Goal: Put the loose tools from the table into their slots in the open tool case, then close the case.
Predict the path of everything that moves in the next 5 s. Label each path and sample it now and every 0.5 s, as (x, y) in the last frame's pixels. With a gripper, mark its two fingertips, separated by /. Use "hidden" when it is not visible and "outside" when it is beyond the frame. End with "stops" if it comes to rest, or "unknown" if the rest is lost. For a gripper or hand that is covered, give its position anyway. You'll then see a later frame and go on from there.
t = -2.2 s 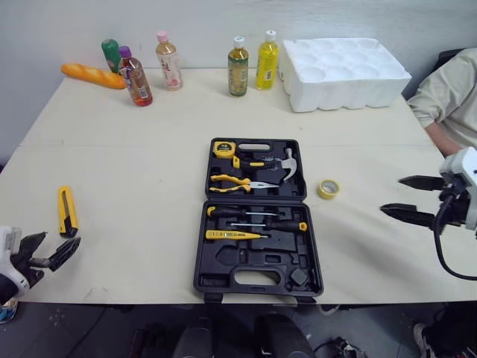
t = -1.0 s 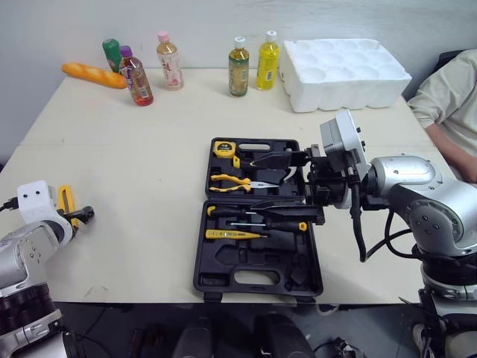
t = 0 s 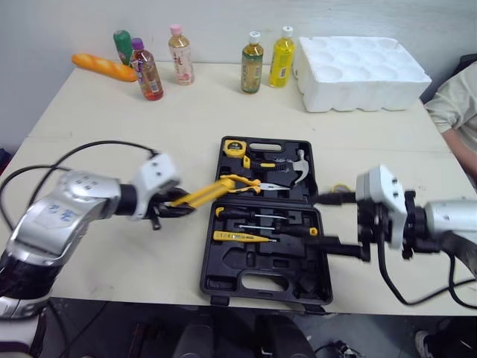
yellow utility knife: (200, 196) (257, 237) (267, 256) (264, 256) (264, 256) (265, 257) (265, 257) (264, 257) stops
left gripper: (189, 195)/(195, 209) (241, 231)/(244, 246) (251, 249)/(252, 262) (253, 245)/(258, 270) (256, 245)/(261, 264) (260, 247)/(263, 255) (259, 254)/(260, 260) (257, 258)/(257, 263) (224, 224)/(229, 244) (187, 198)/(197, 228) (153, 198)/(166, 226)
right gripper: (309, 199)/(304, 245) (322, 237)/(311, 278) (326, 245)/(313, 284) (326, 243)/(312, 282) (326, 241)/(313, 281) (326, 240)/(314, 281) (325, 239)/(314, 279) (326, 240)/(314, 281) (358, 228)/(342, 264) (395, 219)/(376, 249) (430, 219)/(407, 245)

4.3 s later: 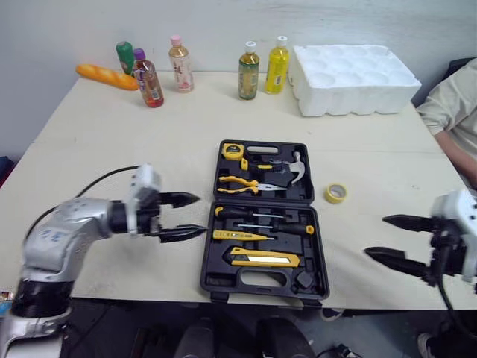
yellow tape roll: (336, 193) (336, 192) (335, 192) (330, 189) (331, 186) (330, 186) (330, 186) (330, 186) (325, 199) (318, 220) (311, 241)
left gripper: (200, 198)/(209, 229) (167, 198)/(179, 227) (133, 198)/(148, 225) (206, 174)/(210, 212) (242, 170)/(241, 212) (245, 170)/(245, 210) (245, 170)/(246, 210) (245, 170)/(246, 210) (247, 180)/(246, 221) (250, 197)/(245, 239) (253, 214)/(245, 258)
right gripper: (382, 219)/(364, 251) (416, 219)/(395, 247) (450, 219)/(426, 243) (402, 174)/(394, 209) (335, 161)/(343, 192) (333, 172)/(346, 201) (331, 177)/(344, 205) (328, 182)/(342, 209) (324, 197)/(335, 221) (318, 219)/(326, 237) (312, 242)/(316, 253)

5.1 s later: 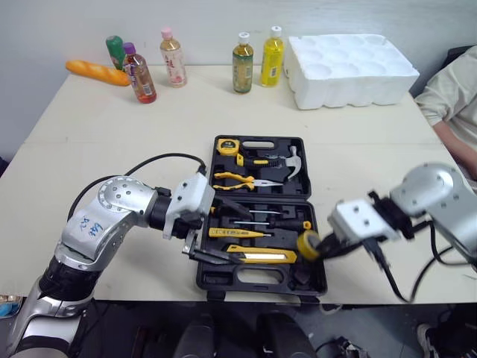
yellow tape roll: (309, 245) (306, 258) (302, 271) (302, 275) (303, 277) (304, 279) (305, 280) (305, 277) (304, 273) (306, 266) (305, 265)
left gripper: (253, 218)/(244, 262) (258, 224)/(247, 268) (262, 230)/(249, 275) (261, 227)/(250, 269) (258, 223)/(247, 265) (258, 222)/(243, 264) (212, 204)/(209, 227) (194, 195)/(195, 204) (210, 198)/(208, 204) (206, 188)/(209, 195) (184, 166)/(202, 174)
right gripper: (311, 246)/(315, 256) (306, 251)/(316, 275) (301, 256)/(317, 294) (294, 256)/(298, 282) (287, 274)/(287, 279) (290, 275)/(290, 279) (320, 226)/(320, 230) (324, 196)/(325, 201) (306, 199)/(307, 203) (314, 187)/(310, 195) (331, 161)/(311, 179)

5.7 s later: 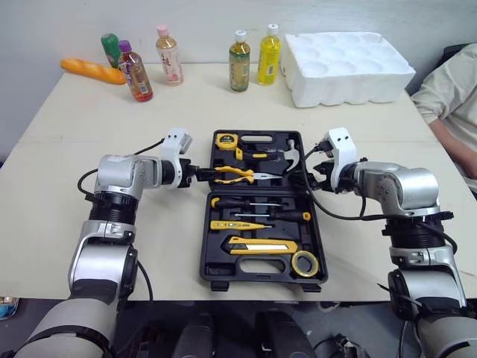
yellow utility knife: (260, 246) (259, 247) (260, 238) (257, 211) (248, 213) hidden hidden hidden hidden hidden hidden
yellow tape roll: (305, 264) (305, 265) (305, 254) (297, 225) (288, 229) hidden hidden hidden hidden hidden hidden
black tool case: (262, 210) (262, 209) (264, 196) (264, 163) (256, 195) (258, 200) (259, 204) (261, 207) (263, 210) (267, 224) (265, 227)
left gripper: (217, 172)/(223, 176) (218, 172)/(224, 176) (217, 164)/(222, 170) (206, 140)/(213, 149) (190, 152)/(205, 171) (181, 160)/(190, 173) (172, 168)/(175, 175) (190, 164)/(190, 168) (219, 160)/(219, 164) (221, 177)/(221, 180) (222, 183)/(222, 188)
right gripper: (292, 174)/(289, 180) (297, 172)/(295, 177) (303, 163)/(301, 169) (315, 139)/(306, 149) (329, 157)/(300, 178) (335, 194)/(317, 208) (340, 231)/(334, 239) (328, 256)/(328, 259) (315, 248)/(315, 252) (325, 231)/(325, 236) (320, 238)/(320, 243)

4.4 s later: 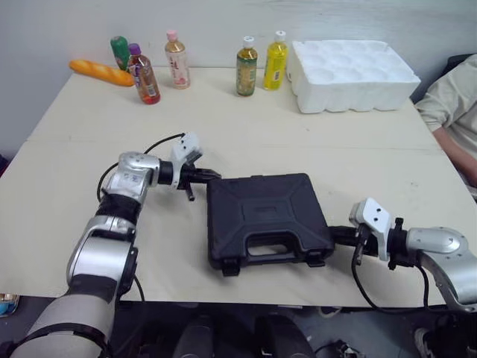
black tool case: (268, 223) (265, 226) (263, 229) (262, 234) (262, 240) (262, 245) (261, 246) (259, 247) (258, 247) (254, 245) (259, 248)
left gripper: (221, 175)/(221, 179) (222, 182)/(222, 186) (222, 189)/(222, 193) (240, 190)/(240, 194) (270, 187)/(269, 191) (298, 189)/(297, 193) (314, 207)/(312, 211) (311, 208)/(309, 212) stops
right gripper: (326, 230)/(326, 235) (321, 237)/(321, 241) (316, 243)/(316, 248) (318, 239)/(318, 243) (326, 227)/(326, 231) (331, 218)/(331, 222) (324, 220)/(324, 224) (320, 219)/(320, 223) (315, 217)/(315, 221) (311, 214)/(311, 218) (309, 213)/(309, 216)

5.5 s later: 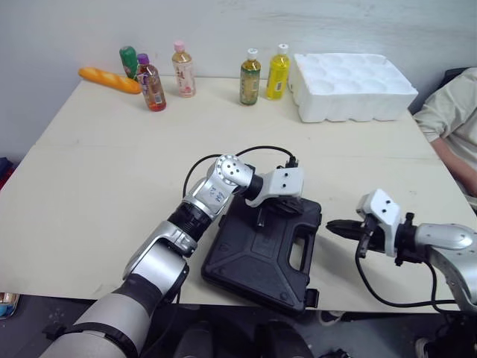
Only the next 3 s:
left gripper: (304, 210)/(302, 214) (304, 208)/(302, 213) (299, 259)/(295, 263) (298, 290)/(293, 293) (300, 287)/(295, 291) (269, 245)/(266, 260) (228, 189)/(227, 222)
right gripper: (326, 224)/(326, 227) (317, 220)/(317, 224) (329, 270)/(329, 275) (327, 298)/(327, 302) (313, 291)/(313, 296) (339, 264)/(334, 282) (377, 230)/(366, 268)

